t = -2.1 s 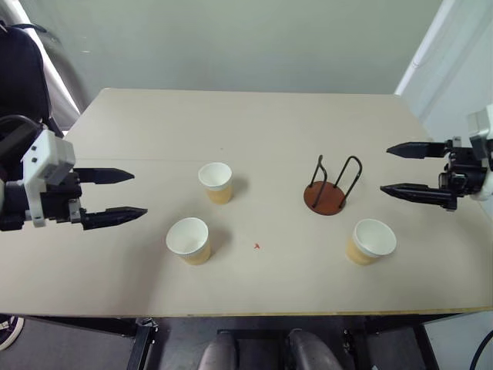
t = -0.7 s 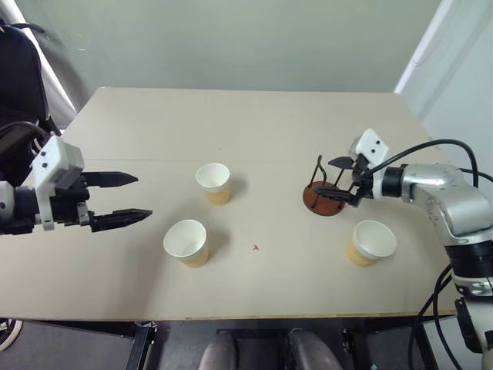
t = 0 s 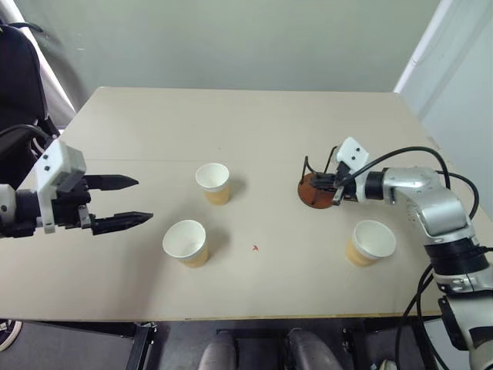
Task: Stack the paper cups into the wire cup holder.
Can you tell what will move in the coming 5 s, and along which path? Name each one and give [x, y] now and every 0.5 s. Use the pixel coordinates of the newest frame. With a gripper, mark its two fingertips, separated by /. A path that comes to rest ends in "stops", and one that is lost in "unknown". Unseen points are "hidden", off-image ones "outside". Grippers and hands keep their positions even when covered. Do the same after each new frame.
wire cup holder with wooden base: [322, 180] [267, 232] [263, 239] [261, 241] [259, 242] stops
tan and white paper cup: [371, 242] [367, 244] [366, 244] [366, 244] [365, 244] [368, 246] [370, 248] [370, 248] [370, 249] [359, 230] [291, 159]
left gripper: [139, 183]/[153, 215] [144, 174]/[158, 207] [145, 177]/[159, 209] [142, 180]/[157, 212] [139, 181]/[156, 214] [173, 185]/[176, 228] [200, 189]/[192, 239] [197, 192]/[190, 242] [194, 196]/[188, 244] [191, 197]/[185, 244] [190, 195]/[186, 242]
right gripper: [310, 179]/[310, 183] [273, 238]/[277, 246] [266, 246]/[273, 260] [264, 245]/[274, 266] [257, 242]/[278, 275] [323, 236]/[343, 276] [376, 234]/[393, 277] [375, 242]/[383, 273] [374, 250]/[374, 269] [367, 234]/[360, 248] [316, 156]/[299, 179]

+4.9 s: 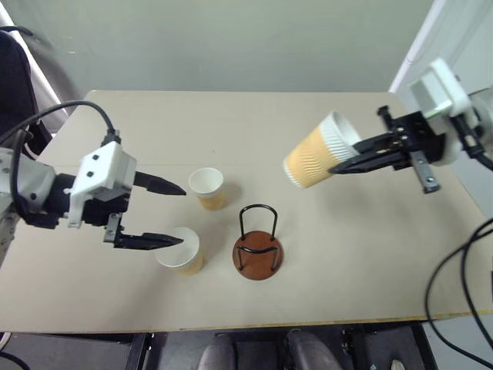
tan and white paper cup: [322, 150] [281, 182] [269, 212] [259, 235] [260, 238] [258, 239] [258, 239] [258, 239] [261, 240] [265, 240] [267, 241]
tan and white paper cup: [180, 251] [180, 251] [180, 251] [179, 251] [180, 254] [178, 255] [179, 257] [186, 245] [218, 187] [254, 206] [260, 217]
left gripper: [186, 194]/[183, 241] [188, 194]/[185, 242] [186, 192]/[184, 242] [174, 194]/[173, 244] [176, 222]/[168, 273] [184, 245]/[172, 293] [187, 261]/[177, 295] [187, 257]/[189, 265] [210, 196]/[216, 206] [246, 218]/[248, 227] [254, 225]/[252, 235]
right gripper: [346, 150]/[328, 170] [301, 174]/[296, 201] [282, 197]/[293, 228] [267, 211]/[293, 251] [394, 149]/[417, 191] [391, 166]/[408, 211] [391, 170]/[404, 214] [392, 175]/[404, 220] [400, 169]/[409, 216] [401, 171]/[405, 218] [401, 173]/[402, 220]

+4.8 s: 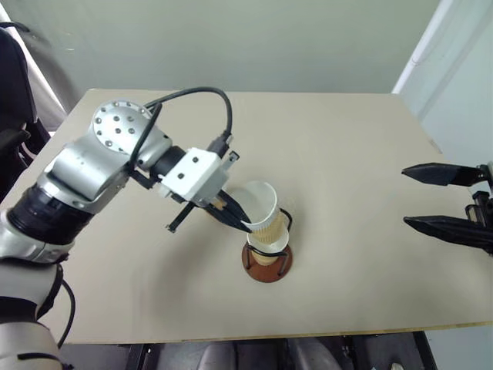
tan and white paper cup: [259, 211] [262, 225] [267, 231] [272, 237] [272, 237] [273, 238] [275, 239] stops
tan and white paper cup: [213, 192] [214, 193] [214, 193] [214, 194] [211, 194] [238, 184] [266, 194] [273, 215] [273, 226] [276, 236] [274, 238]
left gripper: [250, 222]/[252, 232] [260, 230]/[251, 240] [237, 203]/[228, 227] [214, 177]/[206, 214] [215, 195]/[213, 212] [231, 189]/[238, 203] [254, 198]/[262, 215] [267, 218]/[266, 235] [275, 205]/[261, 233] [228, 179]/[214, 221] [136, 177]/[135, 214]
right gripper: [401, 172]/[403, 219] [400, 173]/[401, 221] [400, 172]/[401, 219] [400, 170]/[401, 217] [400, 170]/[401, 217] [405, 172]/[406, 219] [409, 173]/[409, 220] [411, 172]/[409, 219] [408, 173]/[406, 219] [410, 179]/[412, 223] [424, 181]/[431, 222]

